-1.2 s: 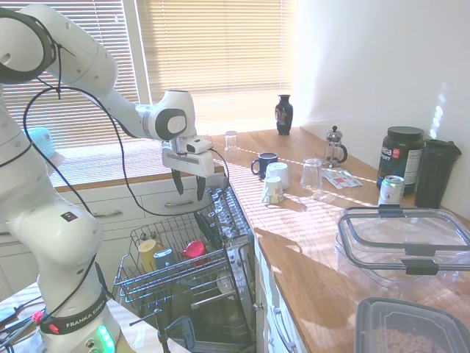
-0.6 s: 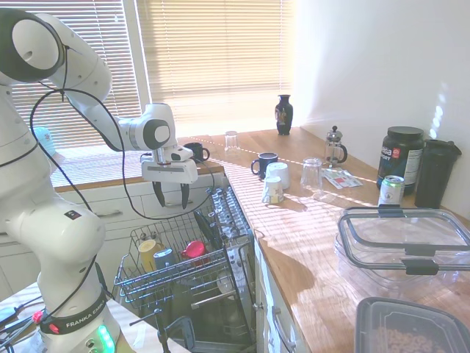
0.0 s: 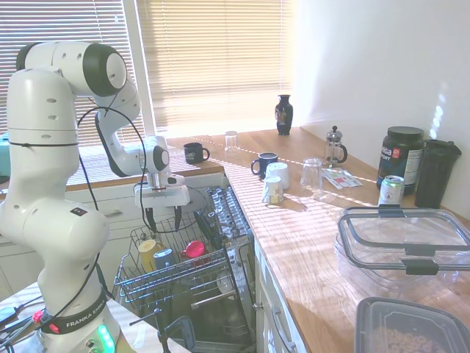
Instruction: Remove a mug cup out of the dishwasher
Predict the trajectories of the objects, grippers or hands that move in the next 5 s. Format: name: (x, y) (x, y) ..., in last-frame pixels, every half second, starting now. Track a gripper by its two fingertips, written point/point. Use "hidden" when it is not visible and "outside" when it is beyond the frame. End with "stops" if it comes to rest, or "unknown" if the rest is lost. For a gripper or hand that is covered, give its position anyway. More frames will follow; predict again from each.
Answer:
light blue mug: (165, 260) (165, 260) (165, 260) (165, 260) (165, 260) (166, 260) (166, 260) (166, 256) (166, 238) (177, 207) (206, 186)
gripper: (177, 230)/(156, 232) (172, 249)/(151, 252) (173, 263)/(151, 266) (176, 266)/(155, 270) (178, 267)/(157, 272) (175, 268)/(158, 273) (172, 269)/(165, 270) (169, 268)/(168, 268) (166, 242)/(165, 242) (171, 209)/(170, 209) (200, 168)/(200, 168)

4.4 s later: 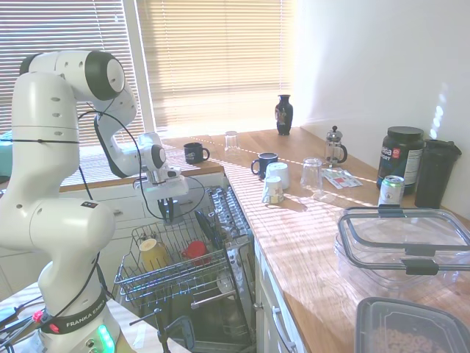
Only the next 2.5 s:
light blue mug: (171, 211) (200, 190) (229, 169) (243, 165) (246, 171) (249, 176)
gripper: (171, 218)/(170, 218) (193, 171)/(192, 171) (228, 167)/(227, 167) (245, 180)/(244, 180) (245, 183)/(245, 183) (247, 186)/(243, 186)

